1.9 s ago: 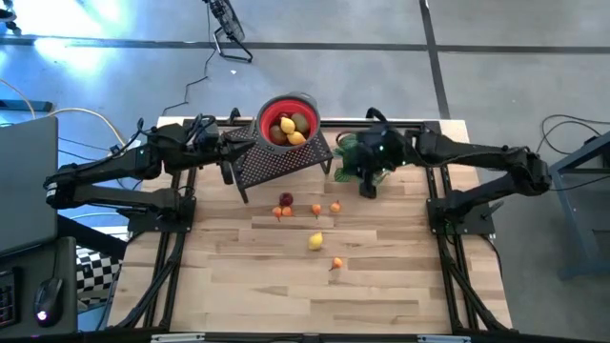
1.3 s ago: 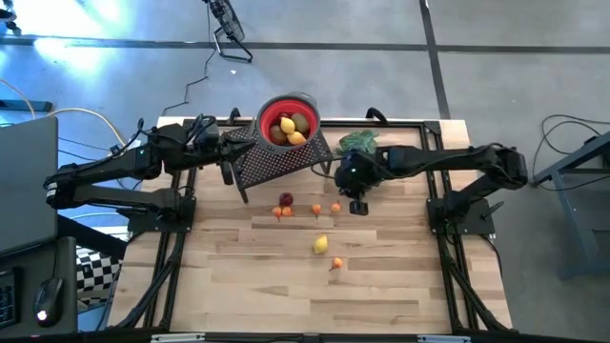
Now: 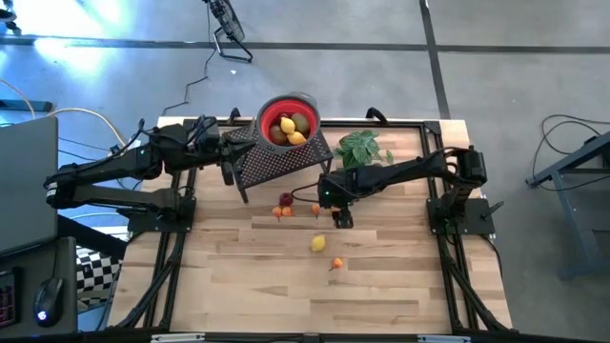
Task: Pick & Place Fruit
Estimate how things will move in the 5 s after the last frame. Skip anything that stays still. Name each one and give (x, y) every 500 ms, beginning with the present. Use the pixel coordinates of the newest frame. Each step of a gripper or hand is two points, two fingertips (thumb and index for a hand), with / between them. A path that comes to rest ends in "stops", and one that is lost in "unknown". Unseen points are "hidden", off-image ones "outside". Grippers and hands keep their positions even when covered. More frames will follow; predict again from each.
orange cherry: (335, 207) hidden hidden hidden hidden hidden (321, 184) (309, 147) (301, 122) (296, 114) (292, 119)
robot's right gripper: (332, 214)/(331, 200) (334, 215)/(332, 201) (334, 215)/(332, 202) (334, 214)/(333, 206) (333, 213)/(332, 206) (332, 211)/(331, 204) (317, 188)/(317, 181) (306, 152)/(307, 145) (300, 127)/(302, 119) (296, 117)/(298, 110) (291, 121)/(292, 115)

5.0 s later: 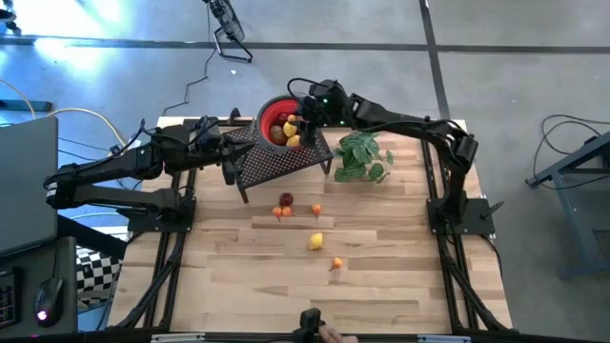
human hand: (318, 340)/(320, 328) (316, 338)/(320, 325) (319, 337)/(323, 319) (332, 341)/(339, 331) outside outside outside outside outside outside outside
robot's left gripper: (255, 142)/(255, 142) (255, 142)/(255, 142) (255, 142)/(255, 142) (255, 142)/(255, 142) (255, 143)/(255, 143) (255, 144)/(255, 144) (255, 148)/(255, 148) (269, 156)/(269, 156) (292, 175)/(292, 175) (301, 195)/(301, 195) (306, 211)/(306, 211)
robot's right gripper: (291, 121)/(292, 115) (291, 119)/(293, 113) (289, 120)/(293, 107) (299, 105)/(303, 92) (319, 127)/(320, 121) (320, 157)/(320, 157) (325, 183)/(325, 183) (345, 173)/(345, 173) (366, 158)/(366, 158) (374, 141)/(374, 141) (379, 132)/(379, 132)

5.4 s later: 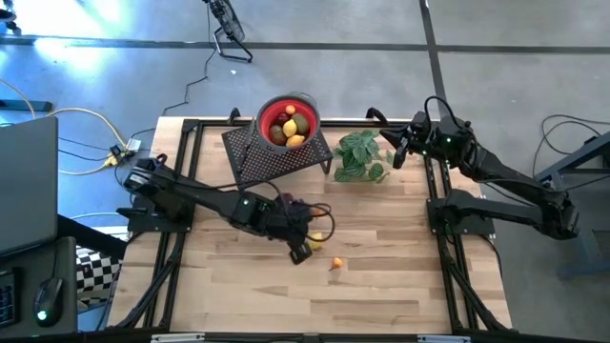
robot's left gripper: (308, 231)/(308, 231) (302, 232)/(306, 238) (301, 220)/(315, 233) (312, 227)/(326, 237) (314, 235)/(327, 247) (310, 233)/(324, 245) (310, 233)/(323, 246) (312, 236)/(325, 248) stops

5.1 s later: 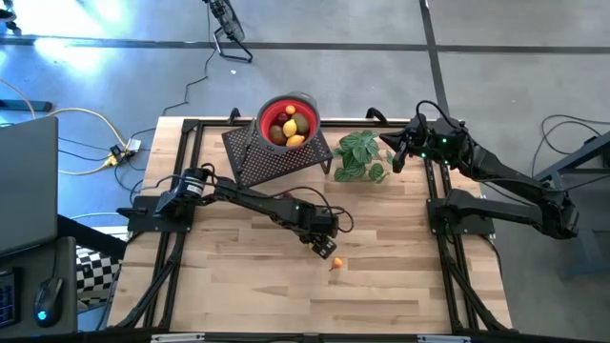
robot's left gripper: (313, 238)/(322, 246) (313, 236)/(321, 245) (315, 207)/(324, 217) (306, 162)/(318, 171) (288, 130)/(301, 136) (273, 114)/(286, 118) (269, 119)/(282, 124) (269, 117)/(282, 121) (269, 117)/(282, 122) (272, 117)/(286, 121) (277, 121)/(290, 127)

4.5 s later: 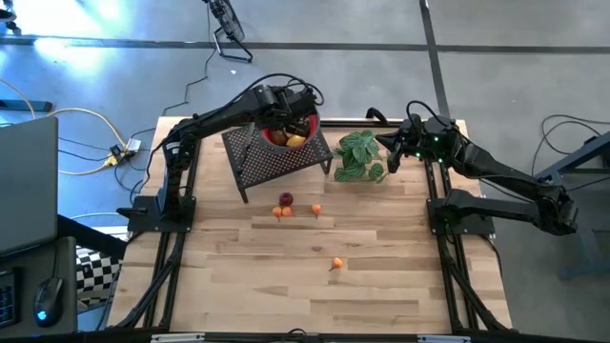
robot's left gripper: (272, 117)/(286, 121) (277, 121)/(290, 127) (288, 116)/(302, 122) (301, 140)/(314, 148) (308, 163)/(321, 172) (317, 180)/(331, 187) (320, 197)/(334, 202) (318, 207)/(332, 214) (314, 219)/(327, 227) (302, 209)/(309, 216) (307, 208)/(308, 208)

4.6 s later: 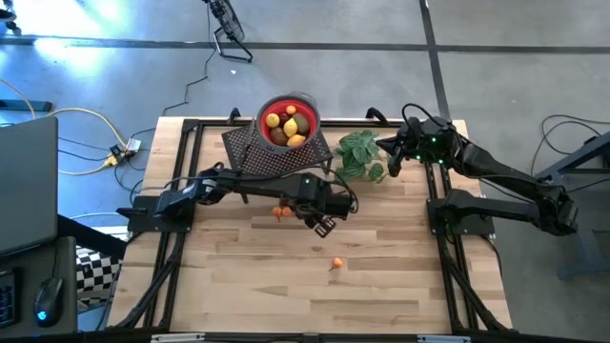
robot's left gripper: (302, 211)/(308, 217) (309, 208)/(309, 208) (321, 202)/(322, 202) (307, 199)/(307, 199) (319, 199)/(319, 199) (334, 196)/(334, 196) (327, 192)/(329, 193) (319, 191)/(331, 198) (319, 200)/(332, 207) (316, 206)/(330, 210) (311, 204)/(325, 209)

